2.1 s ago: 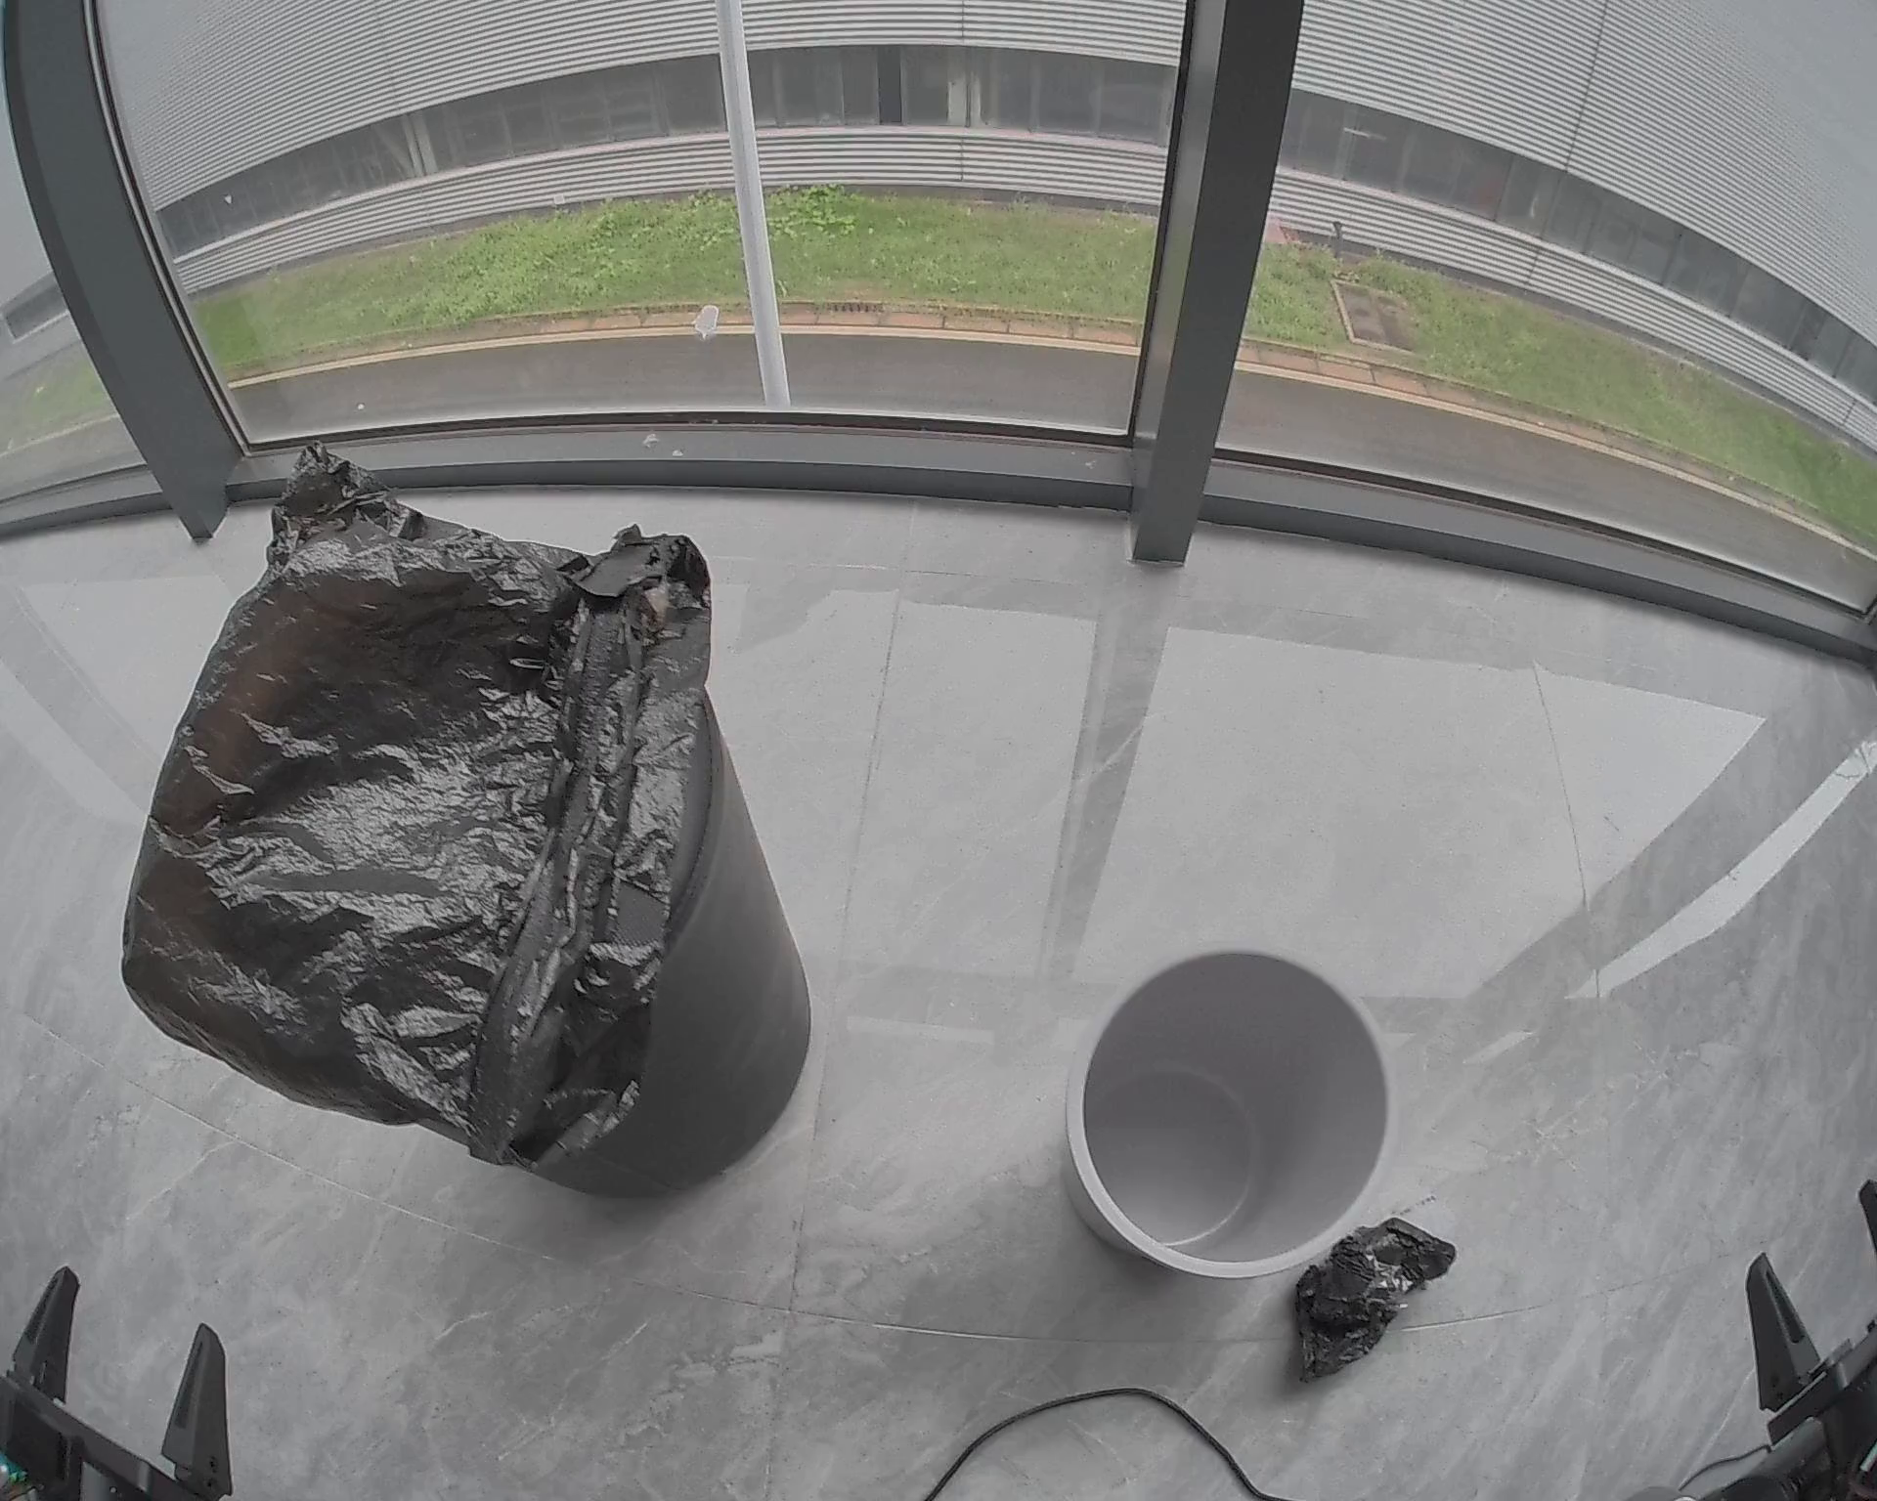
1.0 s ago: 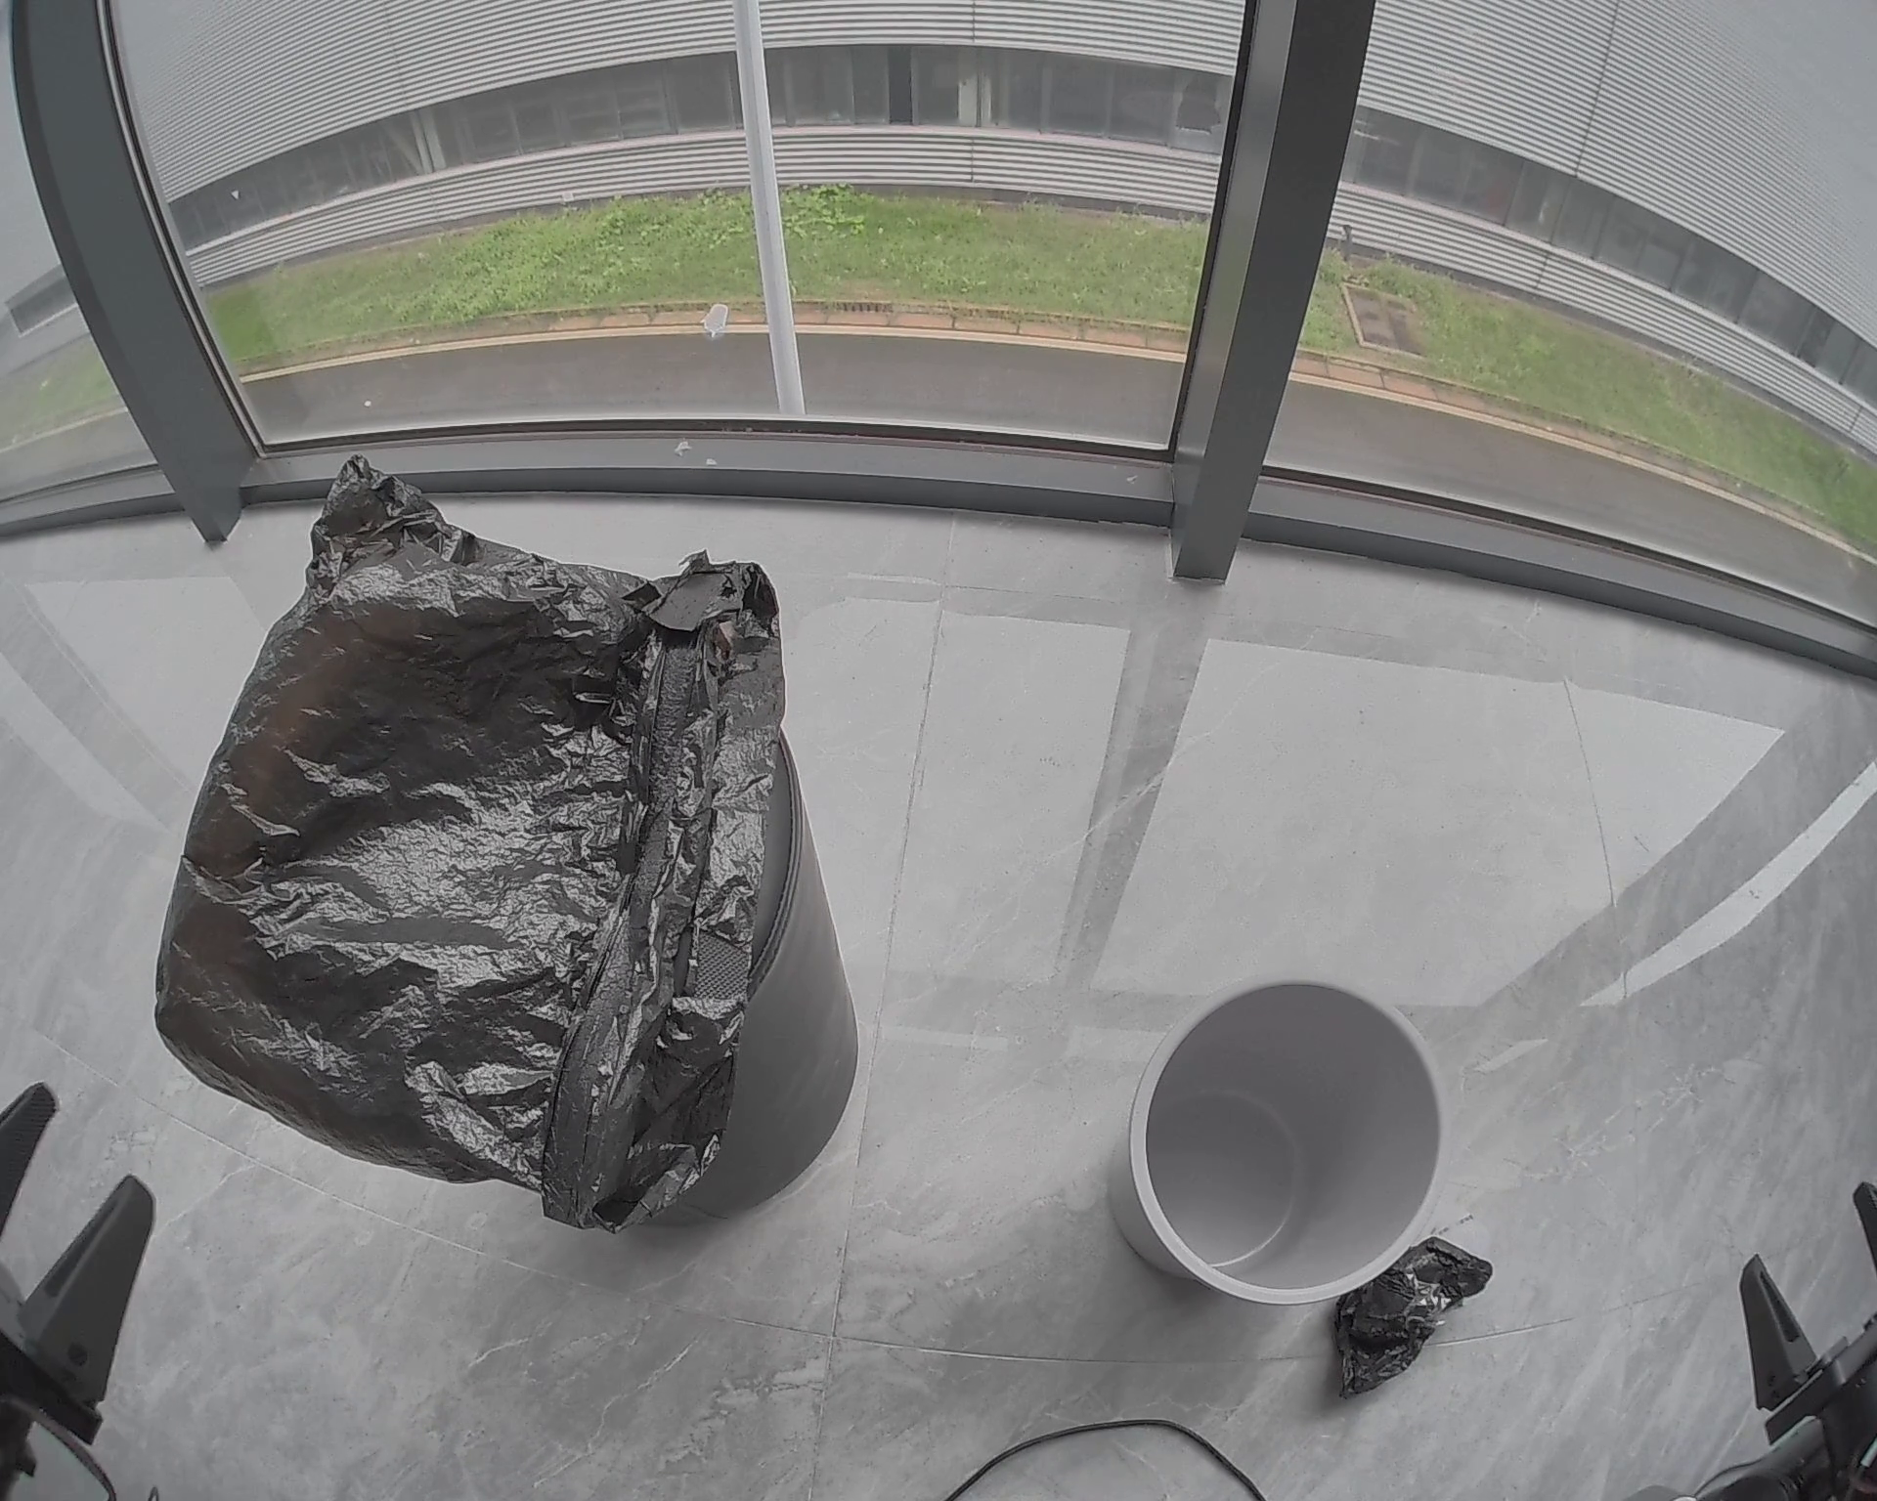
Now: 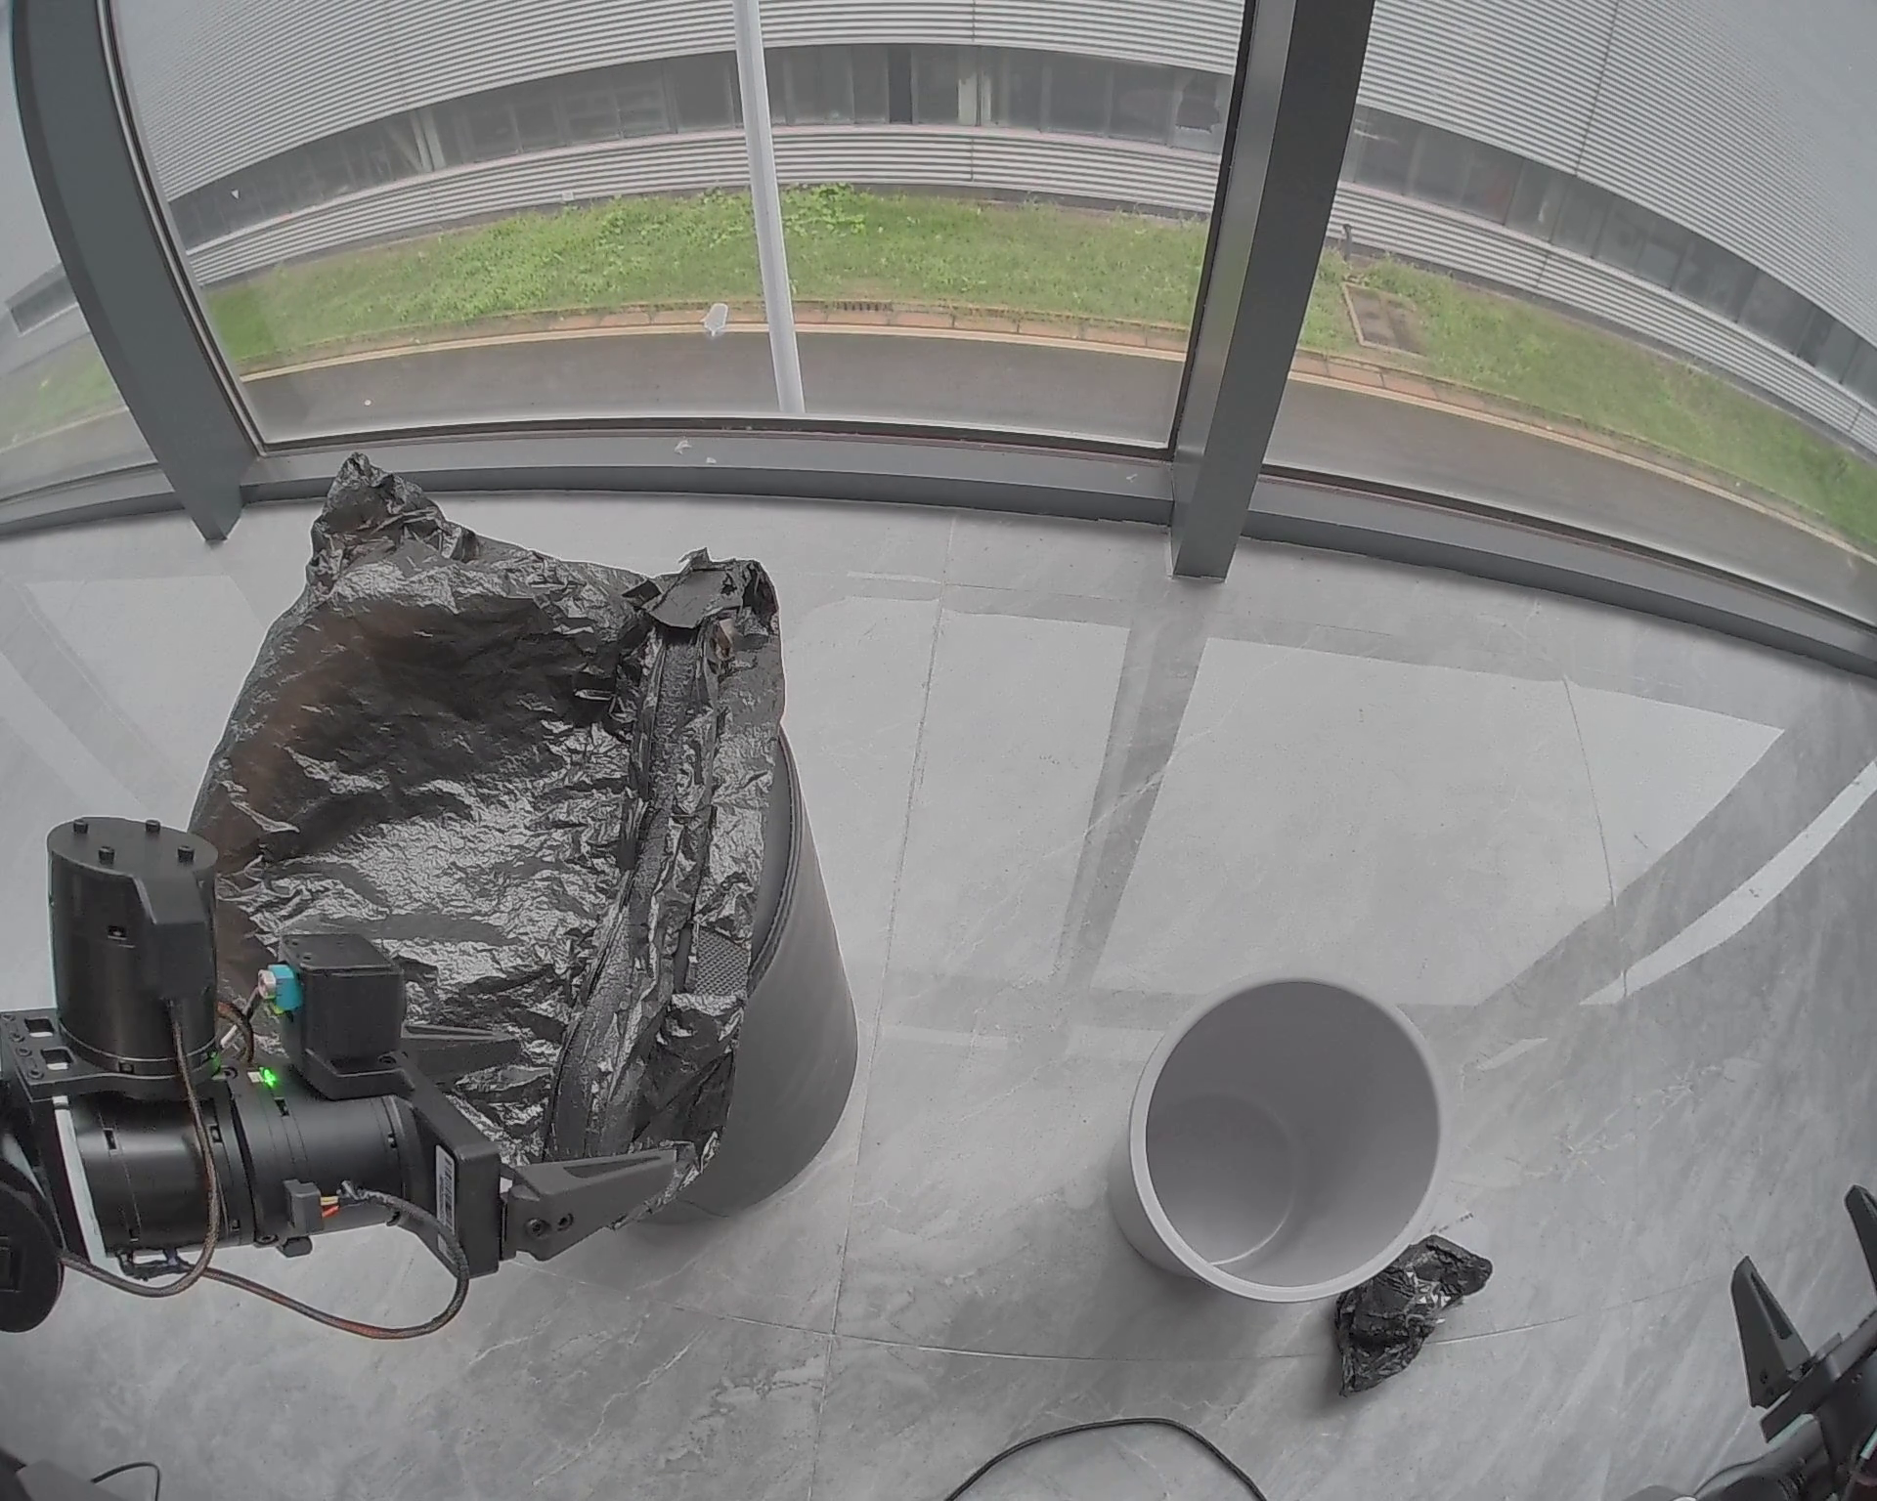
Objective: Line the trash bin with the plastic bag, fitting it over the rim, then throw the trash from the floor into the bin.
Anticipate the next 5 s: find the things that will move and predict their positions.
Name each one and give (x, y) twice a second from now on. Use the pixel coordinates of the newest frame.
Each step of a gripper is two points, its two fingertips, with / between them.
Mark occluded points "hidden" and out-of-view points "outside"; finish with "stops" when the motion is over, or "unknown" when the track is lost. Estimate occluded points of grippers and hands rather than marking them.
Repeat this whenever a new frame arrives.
black plastic bin liner: (484, 862) (484, 862) (484, 862) (488, 858) (493, 853) (501, 725) (497, 701) (493, 759) (470, 826) (450, 858) (443, 865)
robot's left gripper: (522, 1050)/(667, 1160) (581, 1022)/(749, 1147) (560, 1030)/(722, 1157) (579, 1050)/(659, 1116) (583, 1041)/(590, 1046) (549, 617)/(556, 621) (506, 560)/(514, 565) (433, 709)/(440, 715) (348, 973)/(354, 981) (272, 988)/(278, 996) (257, 991)/(264, 999)
robot's right gripper: (1759, 1256)/(1860, 1191) (1761, 1254)/(1861, 1191) (1763, 1253)/(1863, 1190) (1764, 1253)/(1865, 1190) (1768, 1252)/(1868, 1188) (1735, 1272)/(1840, 1196) (1818, 939)/outside (1326, 490)/(1441, 425) (692, 683)/(856, 549) (694, 752)/(840, 622) (688, 707)/(825, 596)

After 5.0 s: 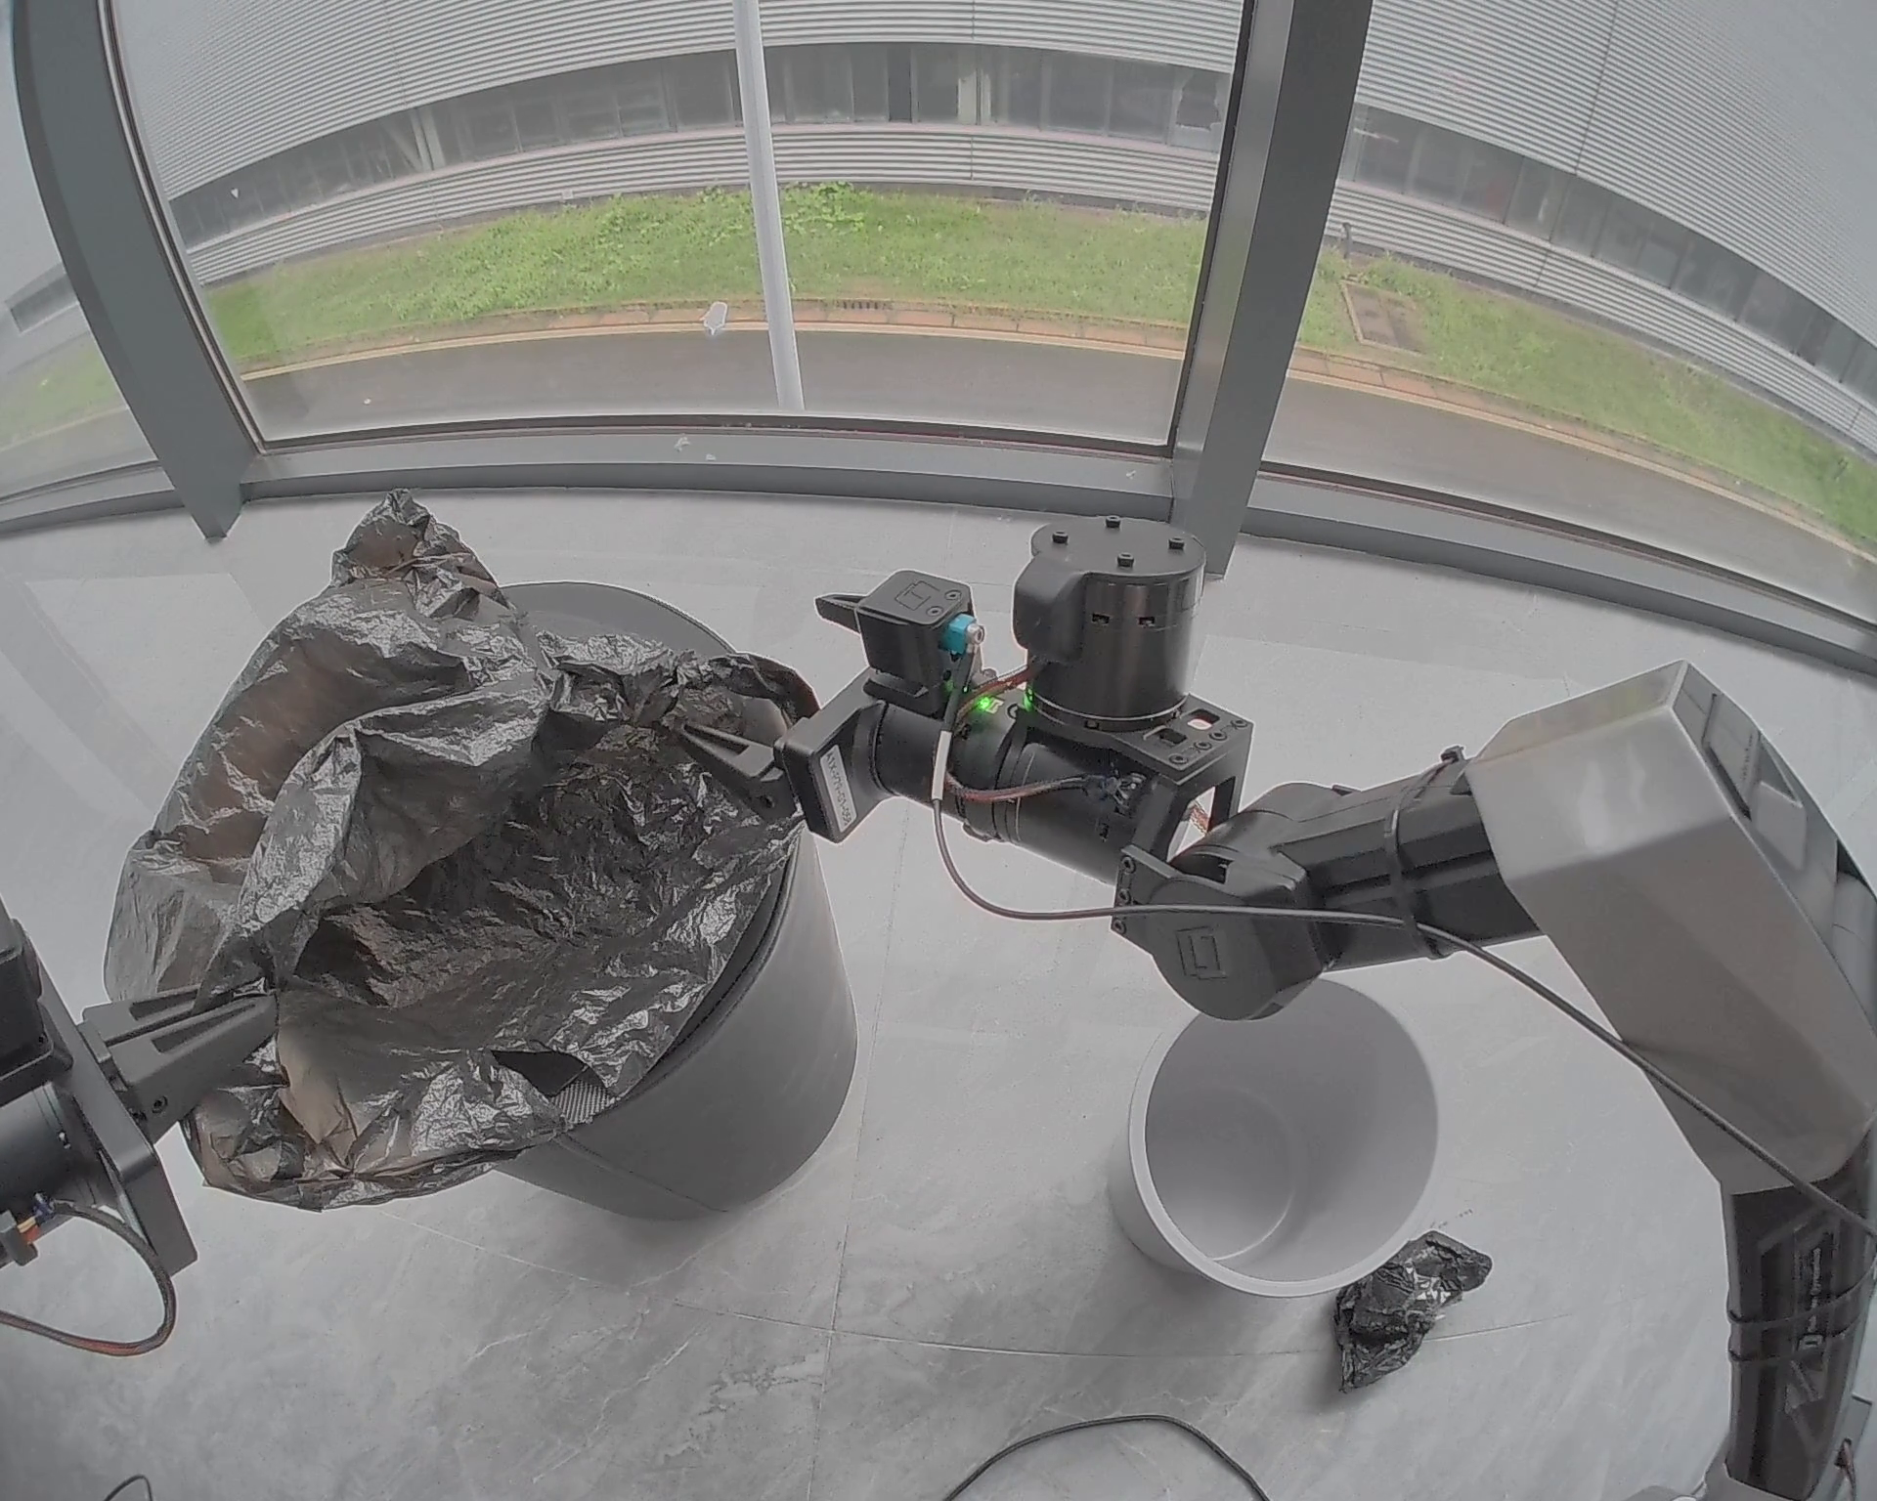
black plastic bin liner: (443, 865) (452, 856) (645, 750) (1056, 668) (1202, 881) (1249, 974) (1263, 1058) (1251, 1077) (1222, 1071) (1162, 1064) (1072, 1019)
crumpled black trash: (1408, 1308) (1408, 1308) (1408, 1308) (1408, 1308) (1399, 1310) (1364, 1319) hidden hidden hidden (1290, 1249) (1290, 1249)
robot's left gripper: (257, 991)/(264, 999) (272, 942)/(278, 949) (500, 743)/(506, 747) (925, 500)/(931, 497) (1069, 732)/(1075, 730) (1125, 838)/(1131, 837) (1117, 979)/(1123, 977) (1089, 1057)/(1094, 1056) (1059, 1026)/(1064, 1025) (1022, 1048)/(1027, 1048) (921, 977)/(925, 977)
robot's right gripper: (688, 707)/(825, 596) (782, 683)/(787, 678) (901, 630)/(908, 627) (1272, 666)/(1278, 665) (1368, 798)/(1372, 795) (1416, 947)/(1419, 942) (1417, 973)/(1420, 968) (1419, 1053)/(1423, 1048) (1310, 924)/(1315, 920) (1183, 922)/(1189, 920) (1019, 969)/(1025, 967)

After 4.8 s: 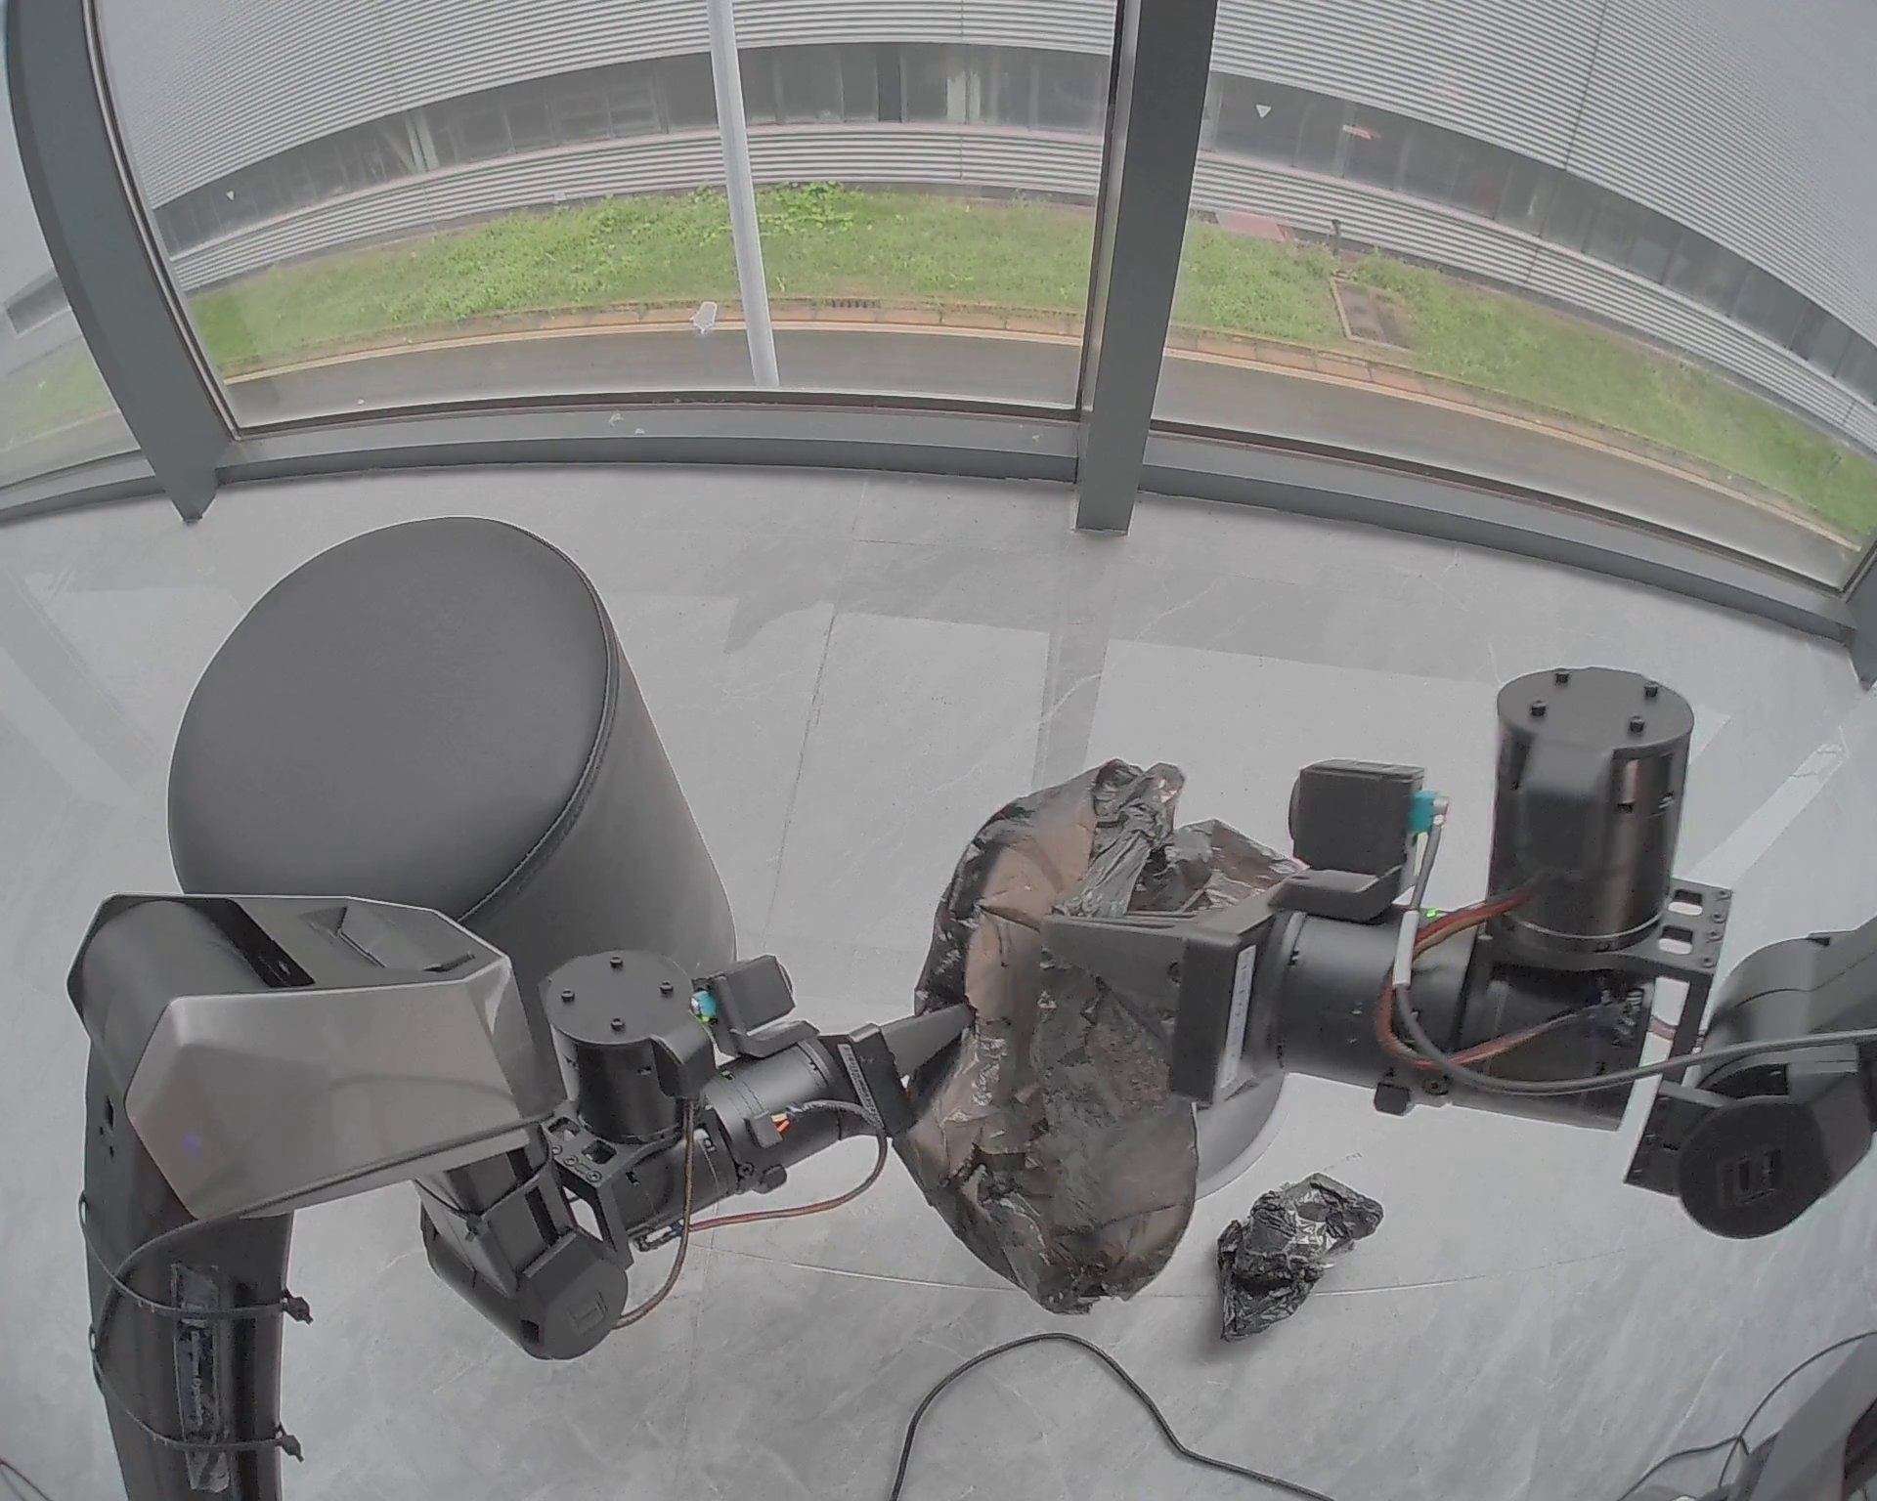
black plastic bin liner: (1079, 1020) (1062, 1017) (1076, 1031) (1091, 1044) (1119, 1035) (1139, 1033) (1142, 1041) (1129, 1049) stops
robot's left gripper: (963, 1010)/(967, 1009) (928, 965)/(932, 964) (1064, 981)/(1068, 981) (1017, 975)/(1022, 975) (997, 977)/(1001, 977) (1042, 1035)/(1047, 1035) (1042, 1046)/(1048, 1046) (1040, 1041)/(1045, 1041) (1039, 1049)/(1045, 1048) (1030, 1030)/(1035, 1029) (1016, 999)/(1021, 998)
robot's right gripper: (1056, 912)/(1062, 910) (1082, 1003)/(1087, 1002) (1225, 984)/(1230, 984) (1054, 1025)/(1059, 1023) (1135, 983)/(1139, 983) (1321, 976)/(1324, 977) (1336, 1009)/(1340, 1007) (1306, 1004)/(1357, 978) (1309, 912)/(1395, 870) (1160, 911)/(1198, 882) (1175, 973)/(1179, 970)

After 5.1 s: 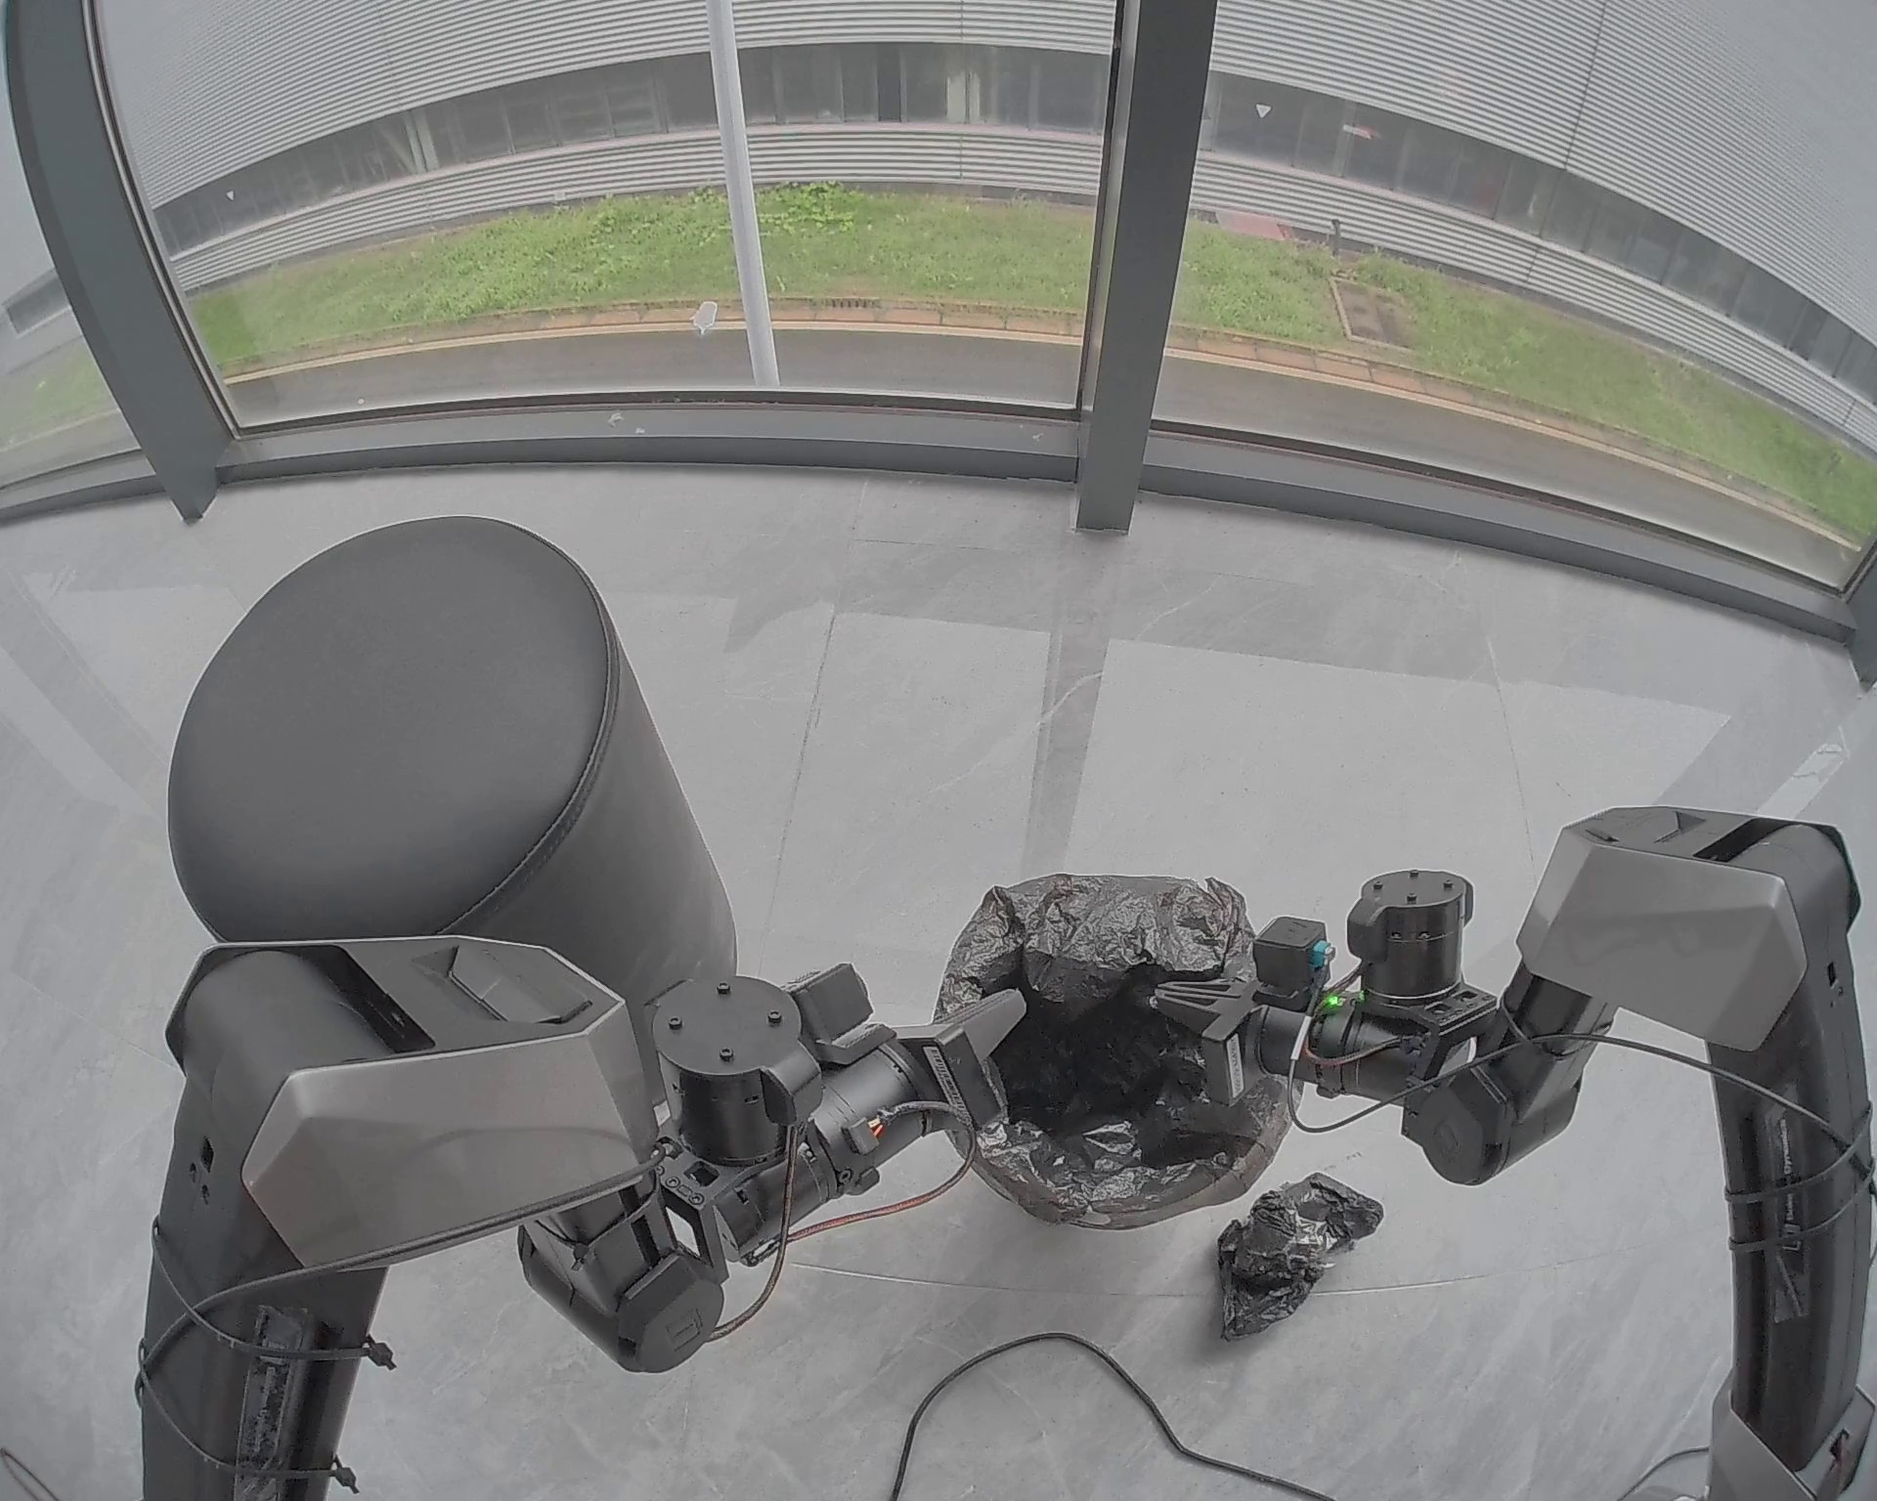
black plastic bin liner: (1120, 1047) (1120, 1047) (1118, 1030) (1109, 969) (1102, 929) stops
crumpled black trash: (1290, 1249) (1290, 1249) (1290, 1234) (1285, 1183) (1282, 1149) (1282, 1145) (1282, 1140) (1282, 1140) (1282, 1140) (1273, 1124) (1252, 1082)
robot's left gripper: (1015, 997)/(1020, 996) (1005, 995)/(1010, 994) (1009, 992)/(1013, 991) (1013, 995)/(1018, 994) (1010, 985)/(1015, 984) (992, 995)/(996, 994) (985, 1007)/(990, 1006) (991, 1025)/(996, 1024) (983, 1031)/(988, 1029) (983, 1038)/(987, 1037) (982, 1050)/(987, 1049)
robot's right gripper: (1163, 985)/(1167, 982) (1144, 966)/(1147, 963) (1315, 951)/(1319, 948) (1420, 1005)/(1424, 1003) (1391, 1007)/(1471, 963) (1407, 966)/(1475, 932) (1436, 1028)/(1488, 989) (1350, 1150)/(1378, 1103) (1324, 1145)/(1362, 1112) (1335, 1108)/(1375, 1082) (1305, 1014)/(1347, 1017)

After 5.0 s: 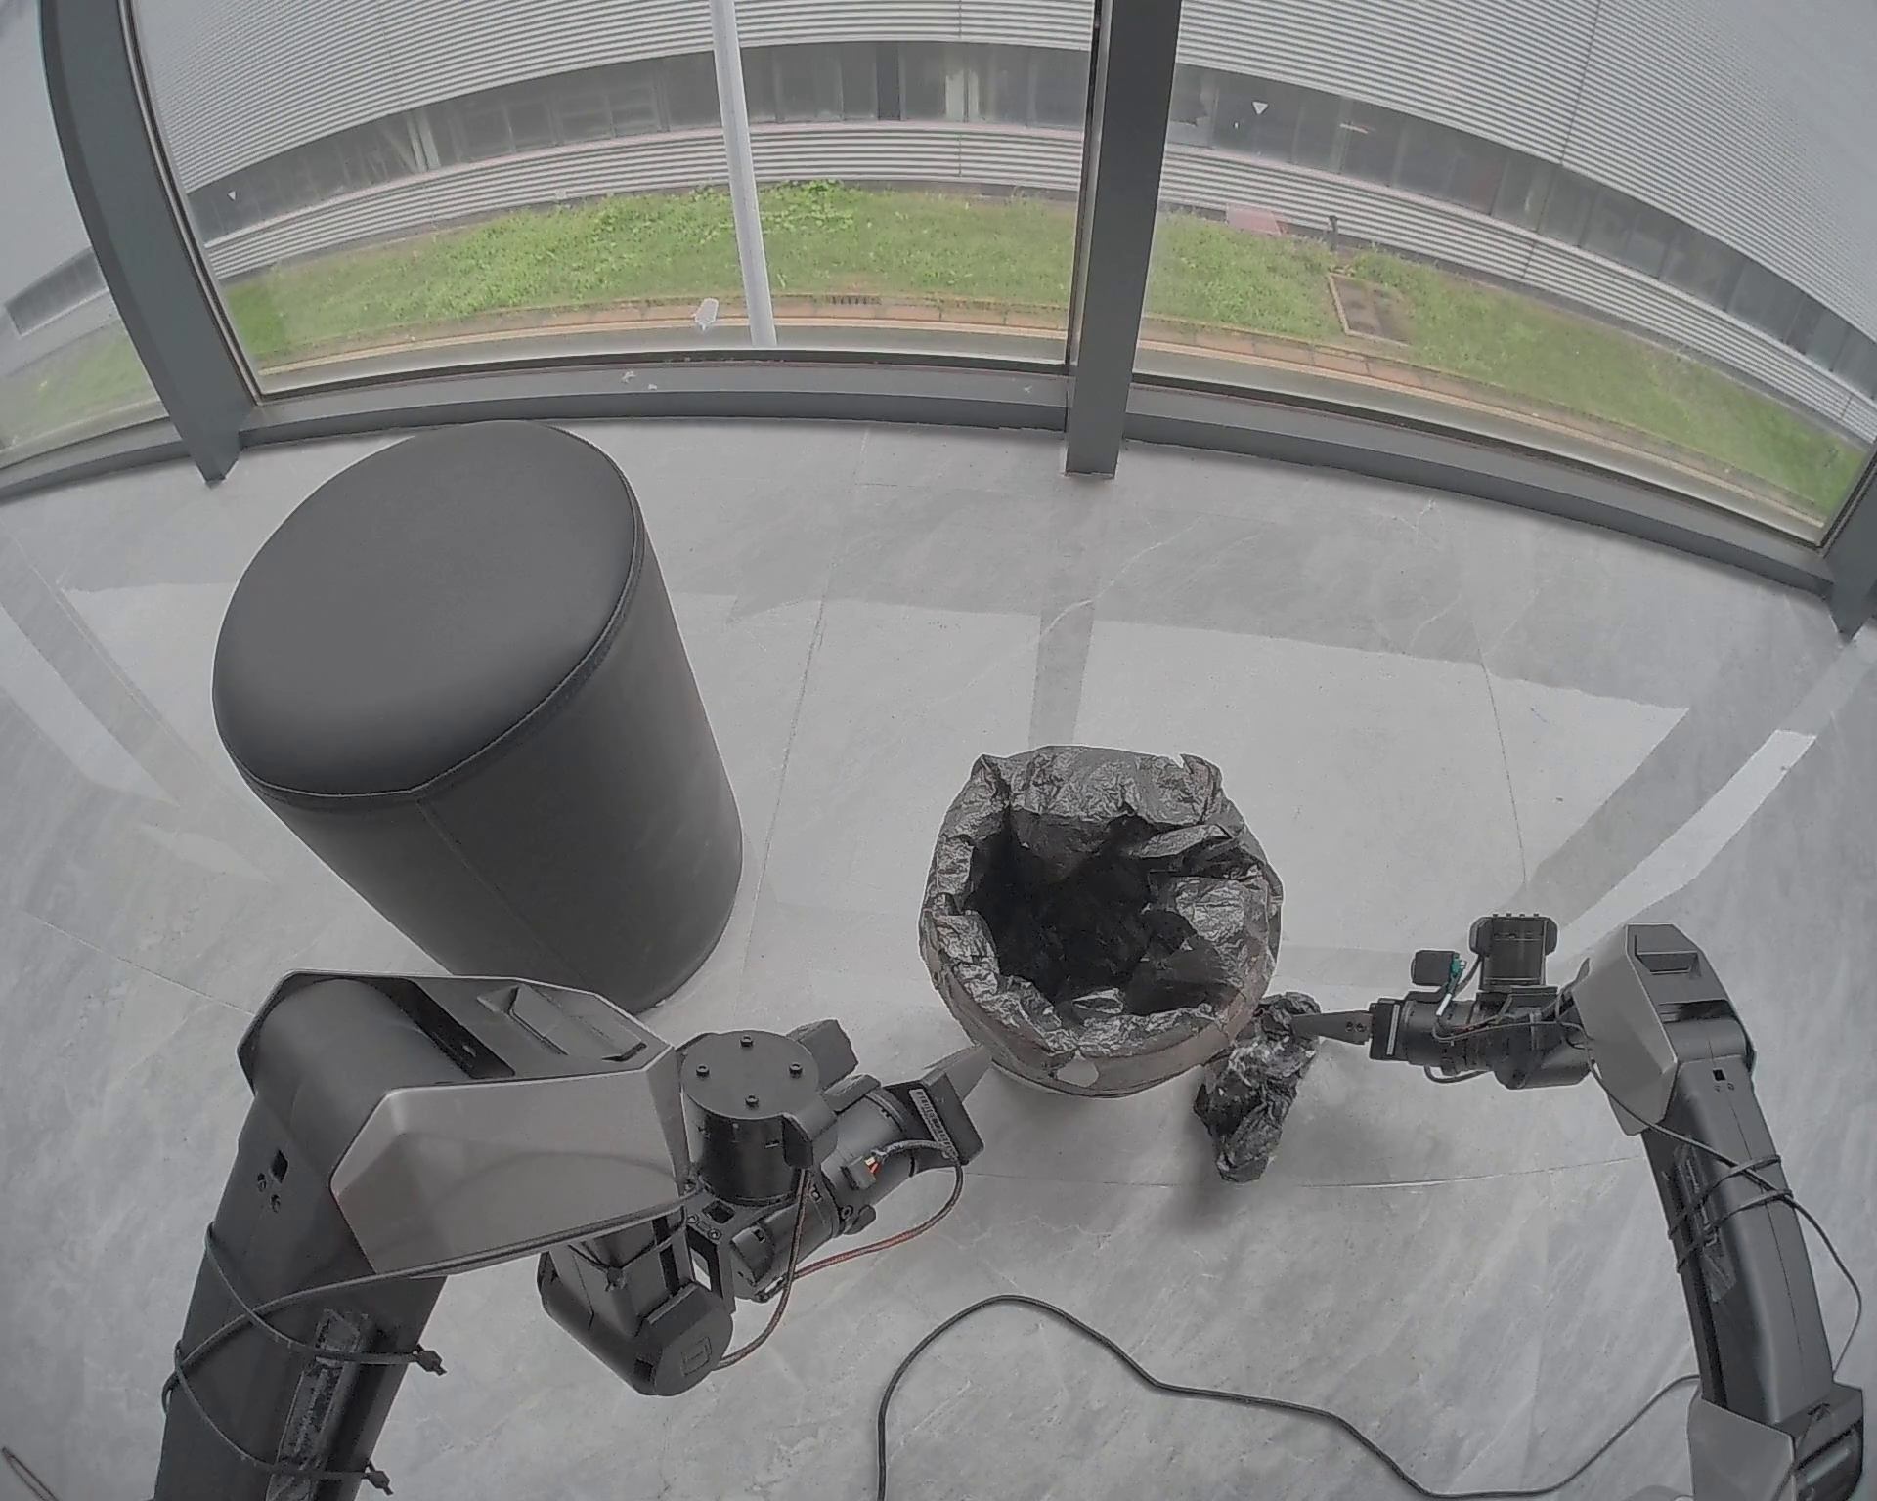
crumpled black trash: (1252, 1082) (1223, 1102) (1285, 954) (1346, 805) (1408, 657) (1205, 776) (1117, 889) (1091, 919) (1064, 935) (1050, 944) (1050, 944)
robot's left gripper: (982, 1050)/(987, 1049) (980, 1068)/(985, 1067) (985, 1057)/(991, 1056) (990, 1030)/(995, 1029) (996, 927)/(1001, 926) (917, 801)/(923, 800) (656, 653)/(660, 650) (587, 629)/(591, 626) (571, 640)/(575, 637) (560, 641)/(564, 638) (438, 739)/(443, 738)
robot's right gripper: (1305, 1014)/(1347, 1017) (1227, 1034)/(1286, 1022) (1246, 1035)/(1255, 1030) (1355, 879)/(1361, 877) (1410, 586)/(1417, 585) (1180, 672)/(1187, 669) (1099, 860)/(1106, 856) (1072, 870)/(1121, 829) (1074, 814)/(1152, 751) (1114, 756)/(1195, 699) (1418, 765)/(1494, 747)

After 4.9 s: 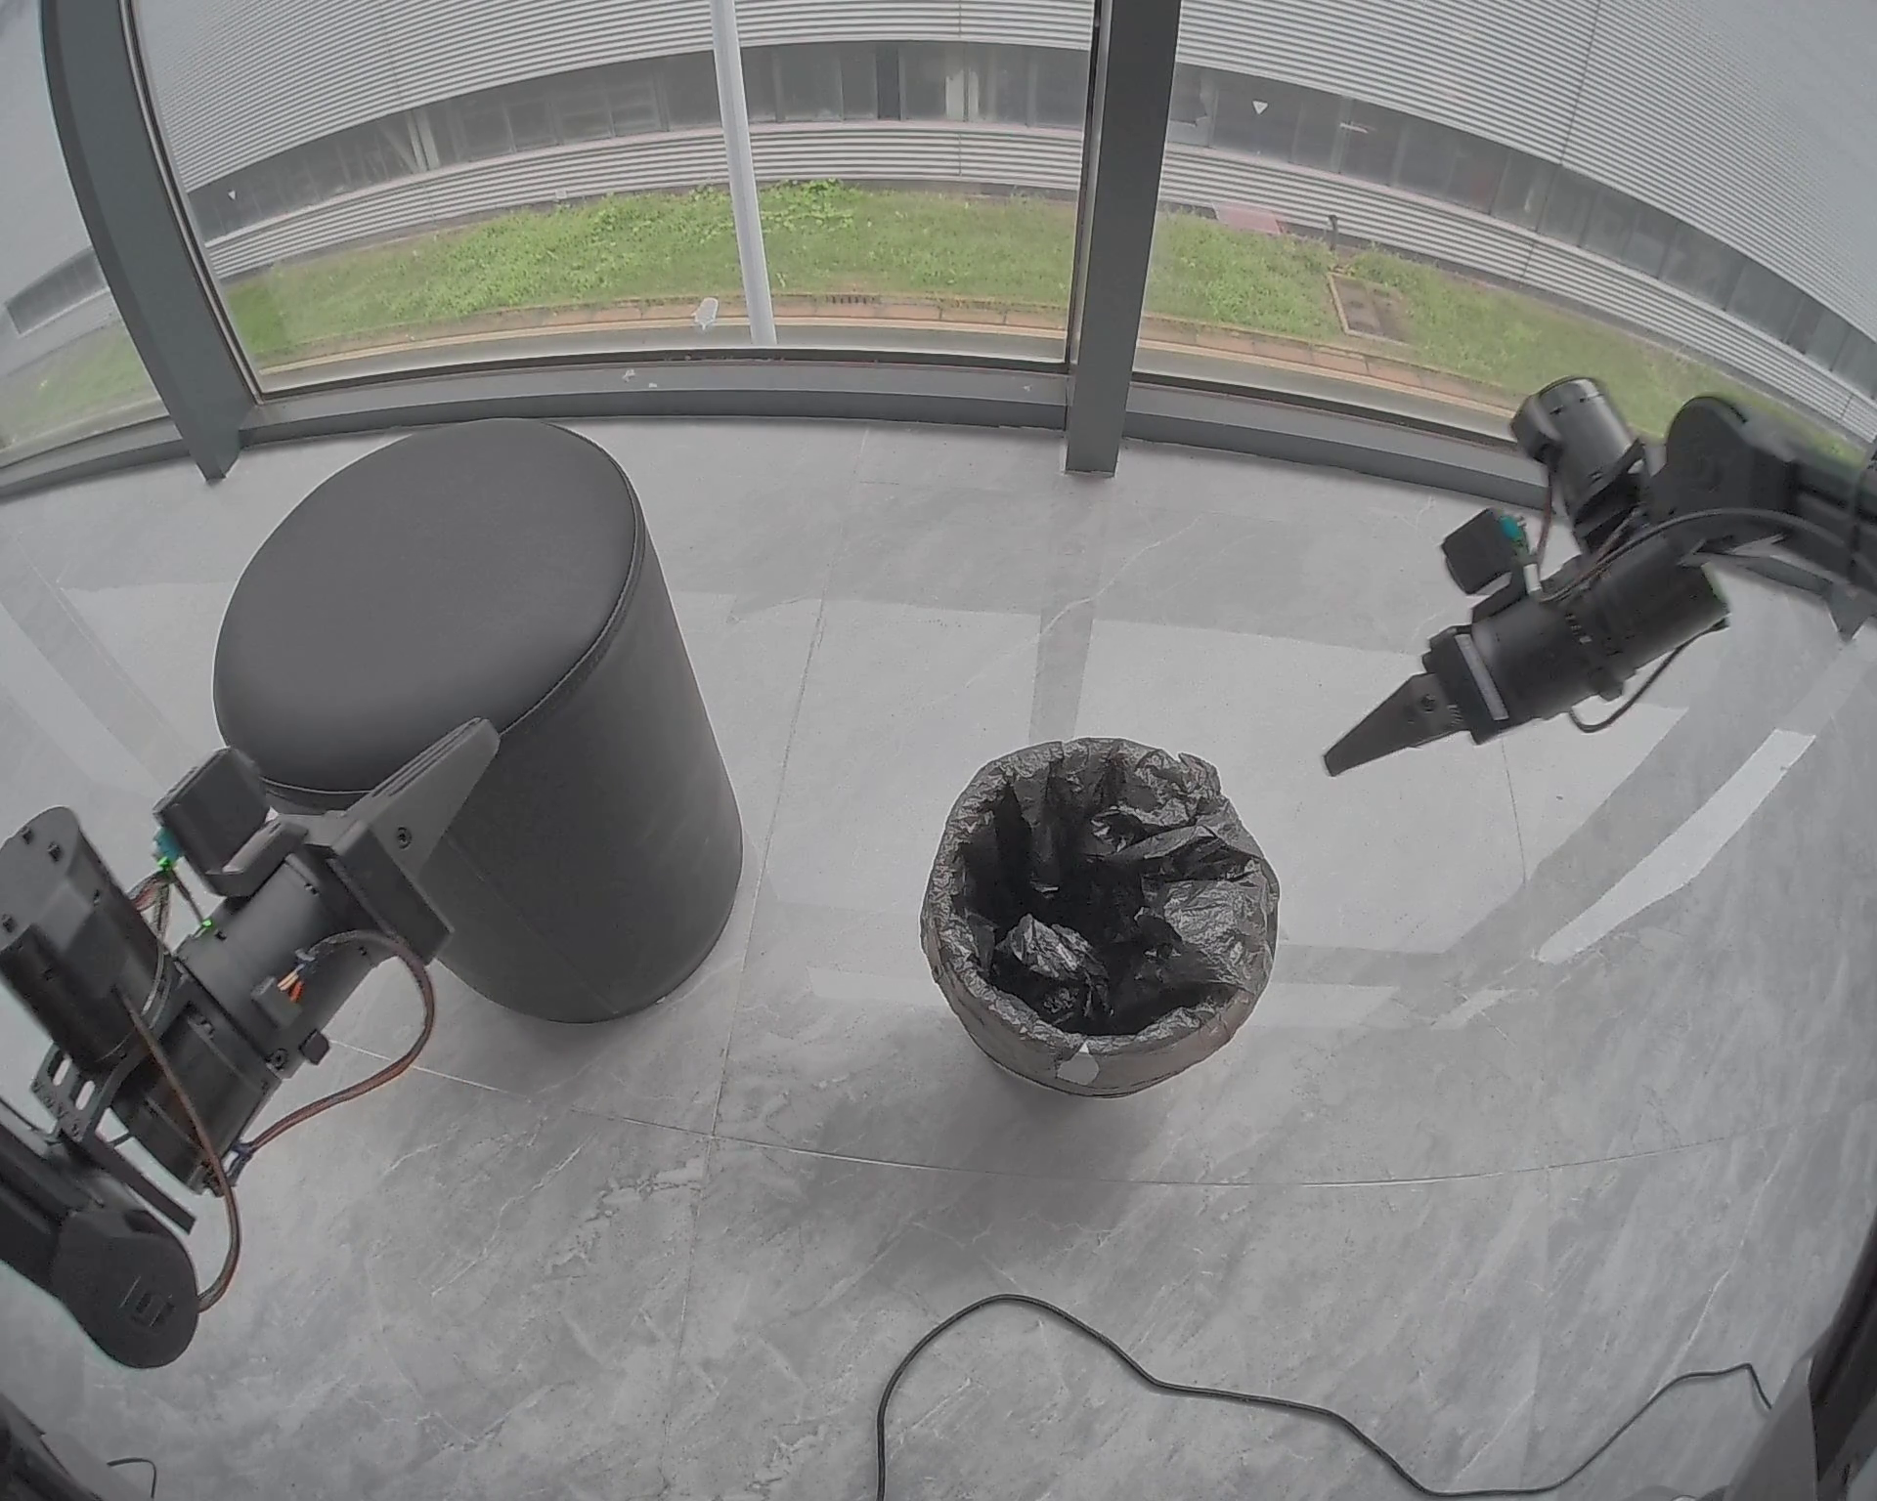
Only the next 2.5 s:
robot's left gripper: (481, 732)/(486, 731) (242, 790)/(246, 790) (121, 954)/(124, 956) (90, 1157)/(95, 1158) (145, 1291)/(150, 1294) (102, 1299)/(108, 1300)
robot's right gripper: (1339, 757)/(1419, 733) (1838, 629)/(1850, 606) outside (1863, 1106)/outside (1758, 1263)/(1858, 1181) (1781, 1247)/outside

